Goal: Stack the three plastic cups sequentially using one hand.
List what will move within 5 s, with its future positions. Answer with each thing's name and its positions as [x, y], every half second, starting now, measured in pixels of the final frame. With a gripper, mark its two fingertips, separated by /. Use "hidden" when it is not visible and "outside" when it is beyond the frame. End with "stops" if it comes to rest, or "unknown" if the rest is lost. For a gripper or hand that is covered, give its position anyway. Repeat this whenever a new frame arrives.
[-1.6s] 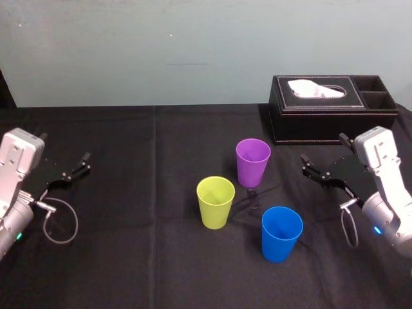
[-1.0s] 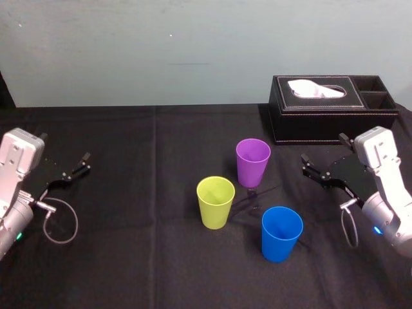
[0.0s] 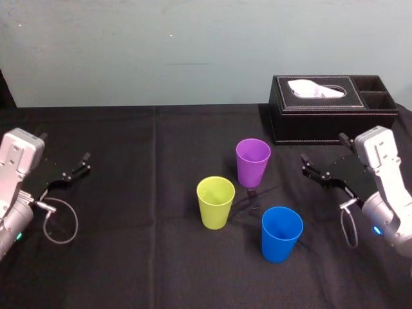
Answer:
robot's right gripper: [301, 153]/[336, 135] [308, 150]/[343, 133] [315, 161]/[348, 140] [317, 192]/[346, 164] [314, 228]/[338, 194] [303, 247]/[324, 213] [295, 254]/[316, 221] [287, 254]/[308, 223] [279, 252]/[300, 222] [272, 248]/[294, 218] [263, 245]/[285, 216]

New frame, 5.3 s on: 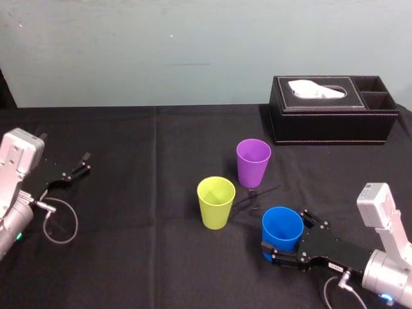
blue plastic cup: [281, 233] [281, 232] [282, 231] [284, 218] [280, 187] [254, 167] [234, 165] [228, 168] [221, 170] [217, 172] [216, 174]
robot's right gripper: [260, 242]/[283, 212] [262, 238]/[280, 215] [263, 237]/[280, 216] [267, 224]/[285, 203] [260, 190]/[279, 169] [234, 171]/[253, 149] [215, 170]/[234, 148] [206, 174]/[226, 153] [202, 176]/[221, 154] [199, 178]/[218, 156] [198, 178]/[217, 157]

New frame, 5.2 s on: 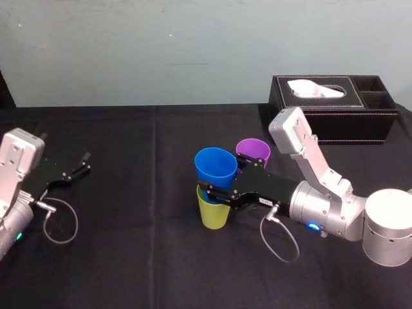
blue plastic cup: [216, 175] [214, 178] [215, 178] [215, 189] [216, 197] stops
robot's right gripper: [197, 179]/[216, 158] [197, 183]/[215, 162] [196, 184]/[216, 162] [194, 187]/[220, 158] [201, 180]/[228, 152] [240, 163]/[268, 140] [258, 170]/[286, 150] [259, 179]/[287, 160] [253, 178]/[280, 160] [246, 175]/[273, 156] [240, 172]/[267, 153]

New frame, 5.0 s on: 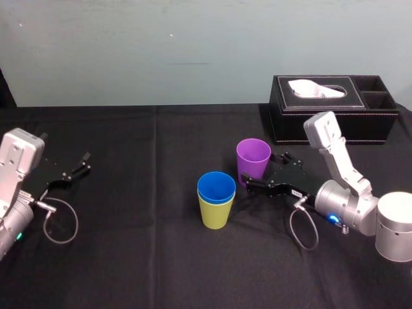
purple plastic cup: [252, 162] [252, 162] [252, 162] [251, 162] [252, 160] [258, 150] [259, 141] [247, 148] [234, 155] [225, 160] [222, 162]
robot's right gripper: [240, 172]/[267, 153] [236, 168]/[263, 149] [234, 166]/[260, 147] [237, 163]/[257, 149] [238, 163]/[257, 149] [245, 151]/[265, 138] [247, 141]/[268, 125] [231, 149]/[251, 129] [216, 161]/[235, 140] [210, 168]/[228, 146] [208, 170]/[226, 149]

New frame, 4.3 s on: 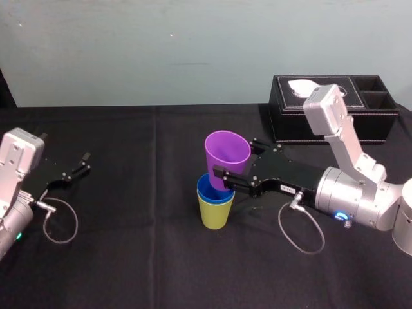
purple plastic cup: [227, 159] [224, 161] [221, 163] [218, 165] [217, 168] [216, 170] [216, 188] [216, 192] stops
robot's right gripper: [212, 166]/[230, 144] [208, 170]/[226, 148] [206, 170]/[224, 149] [203, 171]/[221, 150] [202, 174]/[220, 153] [202, 176]/[220, 155] [200, 180]/[224, 151] [200, 179]/[224, 150] [224, 158]/[252, 132] [258, 151]/[288, 129] [266, 160]/[296, 139]

